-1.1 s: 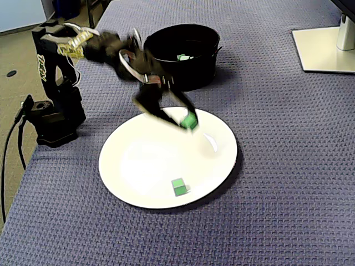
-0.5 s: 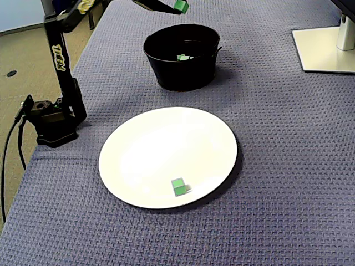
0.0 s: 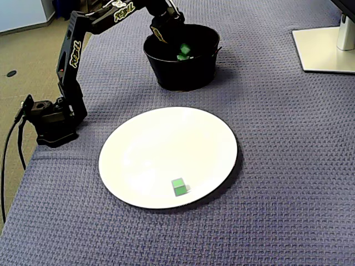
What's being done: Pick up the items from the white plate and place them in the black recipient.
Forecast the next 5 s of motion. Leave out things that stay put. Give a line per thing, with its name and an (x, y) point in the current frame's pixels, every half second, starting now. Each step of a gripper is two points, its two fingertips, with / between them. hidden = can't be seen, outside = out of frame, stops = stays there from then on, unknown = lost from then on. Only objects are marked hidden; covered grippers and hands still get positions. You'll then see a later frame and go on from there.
green cube: (185, 49) (179, 54) (179, 54) (179, 54) (179, 54) (179, 54) (179, 54) (179, 54) (179, 55) (180, 57) (181, 58)
green cube: (179, 187) (179, 187) (179, 187) (178, 187) (177, 187) (175, 187) (174, 187) hidden hidden hidden (171, 61)
gripper: (181, 51)/(186, 46) (181, 62)/(199, 49) (148, 164)/(173, 158) (154, 198)/(177, 193) (165, 198)/(186, 193) (169, 196)/(179, 194) (167, 191)/(170, 190) (176, 27)/(177, 25) outside (185, 41)/(186, 40) (174, 35)/(177, 22)

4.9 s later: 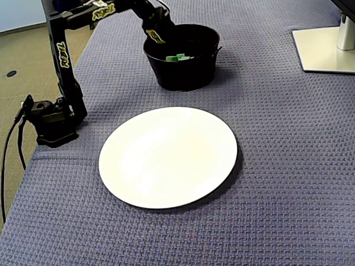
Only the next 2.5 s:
gripper: (177, 47)/(181, 35) (168, 17)/(172, 2) (158, 79)/(162, 66) (135, 118)/(138, 109) (112, 123)/(115, 117) (112, 122)/(113, 116)

